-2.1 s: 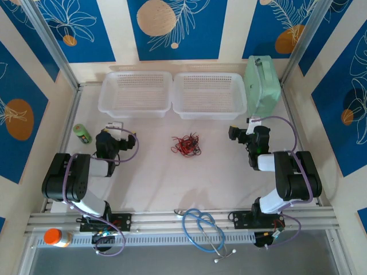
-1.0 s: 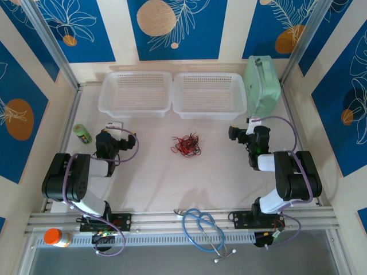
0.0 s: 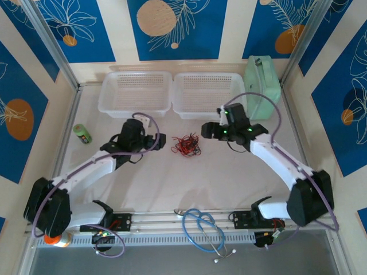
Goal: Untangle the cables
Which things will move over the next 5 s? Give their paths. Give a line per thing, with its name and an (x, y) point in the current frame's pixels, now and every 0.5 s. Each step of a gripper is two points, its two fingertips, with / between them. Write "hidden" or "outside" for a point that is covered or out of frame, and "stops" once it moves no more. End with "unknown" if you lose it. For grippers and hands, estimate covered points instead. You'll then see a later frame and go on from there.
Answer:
red cable: (186, 146) (187, 146) (192, 149) (194, 151) (195, 151) (195, 151) (196, 155) stops
black cable: (188, 146) (188, 146) (193, 149) (195, 152) (196, 152) (196, 152) (197, 155) (197, 158) (196, 159) (195, 158) (195, 156)
robot's left gripper: (145, 134)/(162, 136) (168, 148)/(183, 148) (175, 142)/(189, 142) (178, 140)/(192, 141) (184, 146)/(194, 146) (190, 147)/(190, 147) (189, 148)/(189, 148) (189, 153)/(189, 153) (188, 150)/(188, 150) (176, 138)/(188, 143) (162, 143)/(174, 145)
robot's right gripper: (204, 131)/(218, 132) (190, 144)/(203, 145) (197, 149)/(198, 150) (201, 153)/(201, 154) (200, 152)/(201, 152) (200, 151)/(208, 154) (202, 142)/(215, 151) (200, 144)/(210, 155) (200, 153)/(201, 154) (199, 146)/(200, 146) (198, 146)/(198, 146)

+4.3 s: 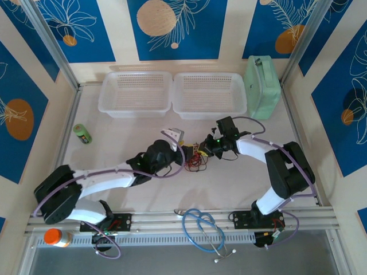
red cable: (194, 158) (194, 157) (194, 155) (194, 154) (194, 155) (191, 155) (189, 158) (186, 161) (186, 161) (184, 164) (181, 163)
black cable: (196, 159) (195, 157) (195, 155) (195, 153) (195, 154) (192, 154) (191, 157) (186, 160) (186, 160) (184, 163) (182, 162)
robot's left gripper: (183, 142)/(192, 146) (162, 142)/(176, 145) (173, 152)/(182, 152) (182, 150)/(191, 149) (194, 151)/(196, 151) (191, 150)/(191, 150) (187, 153)/(188, 153) (183, 156)/(183, 156) (184, 156)/(184, 157) (188, 163)/(188, 163) (182, 159)/(192, 165)
robot's right gripper: (200, 151)/(200, 151) (199, 148)/(200, 148) (197, 147)/(197, 146) (199, 149)/(200, 148) (203, 150)/(203, 150) (205, 151)/(220, 151) (198, 141)/(209, 149) (194, 152)/(206, 168) (192, 151)/(202, 169) (186, 155)/(195, 169) (190, 156)/(191, 157)

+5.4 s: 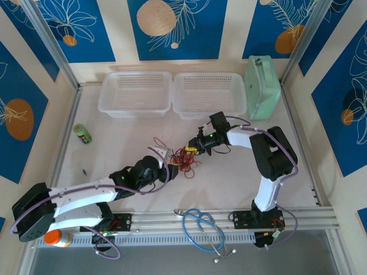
red cable: (182, 159) (182, 159) (182, 160) (181, 159) (178, 158) (178, 157) (179, 156) (181, 154) (183, 153) (187, 151) (192, 150)
black cable: (182, 158) (182, 158) (182, 159) (180, 157) (178, 156) (178, 155) (180, 154) (182, 152) (184, 150) (189, 148) (194, 146)
robot's left gripper: (166, 160)/(177, 164) (171, 159)/(179, 161) (179, 161)/(180, 161) (170, 153)/(171, 153) (171, 155)/(171, 155) (168, 155)/(168, 155) (170, 153)/(170, 154) (175, 151)/(175, 151) (176, 151)/(176, 151) (165, 137)/(177, 139) (175, 148)/(189, 149)
robot's right gripper: (186, 150)/(187, 150) (185, 151)/(186, 152) (186, 152)/(187, 153) (196, 155)/(202, 158) (188, 155)/(203, 159) (191, 154)/(196, 156) (193, 153)/(200, 157) (189, 149)/(199, 157) (194, 153)/(195, 154) (203, 145)/(204, 145) (203, 142)/(204, 142)

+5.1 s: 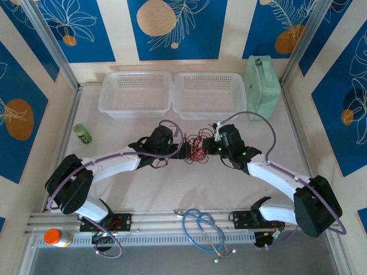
red cable: (193, 150) (195, 153) (196, 154) (190, 156) (184, 161) (182, 164) (182, 164) (181, 164) (179, 163) (180, 163) (183, 163)
black cable: (195, 147) (197, 150) (197, 151) (189, 154) (182, 158) (180, 160) (181, 160) (180, 159) (179, 159) (180, 159) (184, 158)
robot's left gripper: (175, 149)/(189, 150) (181, 146)/(194, 147) (189, 147)/(193, 147) (178, 148)/(178, 148) (162, 155)/(163, 155) (160, 153)/(161, 153) (161, 152)/(161, 152) (161, 151)/(161, 151) (154, 153)/(155, 153) (145, 156)/(152, 155) (155, 136)/(169, 136)
robot's right gripper: (204, 142)/(205, 142) (206, 145)/(207, 145) (207, 145)/(207, 146) (213, 151)/(214, 152) (212, 163)/(215, 166) (212, 153)/(226, 159) (188, 151)/(199, 156) (190, 161)/(199, 165) (196, 157)/(196, 157) (207, 159)/(207, 159) (209, 154)/(209, 154)

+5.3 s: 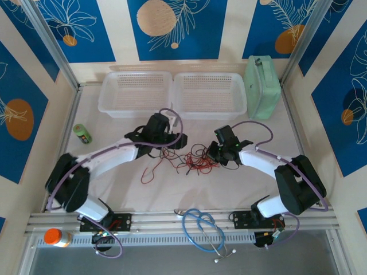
robot's left gripper: (173, 137)/(185, 139) (187, 150)/(195, 154) (189, 160)/(189, 160) (176, 152)/(176, 152) (176, 147)/(176, 147) (168, 143)/(168, 143) (168, 144)/(168, 144) (166, 144)/(166, 144) stops
robot's right gripper: (210, 155)/(210, 155) (211, 154)/(211, 154) (212, 154)/(212, 154) (225, 156)/(225, 156) (228, 162)/(228, 162) (219, 153)/(231, 159) (194, 143)/(207, 144) (206, 149)/(206, 149) (227, 162)/(228, 162) (210, 149)/(224, 152) (207, 147)/(220, 148)

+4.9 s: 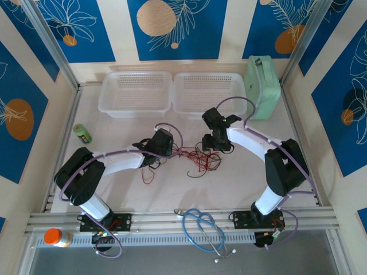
robot's left gripper: (165, 146)/(165, 146) (164, 147)/(165, 147) (164, 147)/(164, 147) (163, 149)/(163, 149) (153, 150)/(153, 150) (150, 150)/(150, 150) (150, 140)/(158, 141) (173, 131)/(177, 133) (187, 148)/(187, 148) (185, 148)/(185, 148) (177, 147)/(177, 147)
robot's right gripper: (209, 148)/(222, 148) (205, 150)/(216, 152) (201, 150)/(208, 152) (203, 152)/(203, 152) (230, 145)/(230, 145) (247, 155)/(247, 155) (239, 153)/(249, 157) (211, 146)/(225, 151) (201, 153)/(210, 155) (212, 159)/(212, 159) (229, 157)/(235, 158)

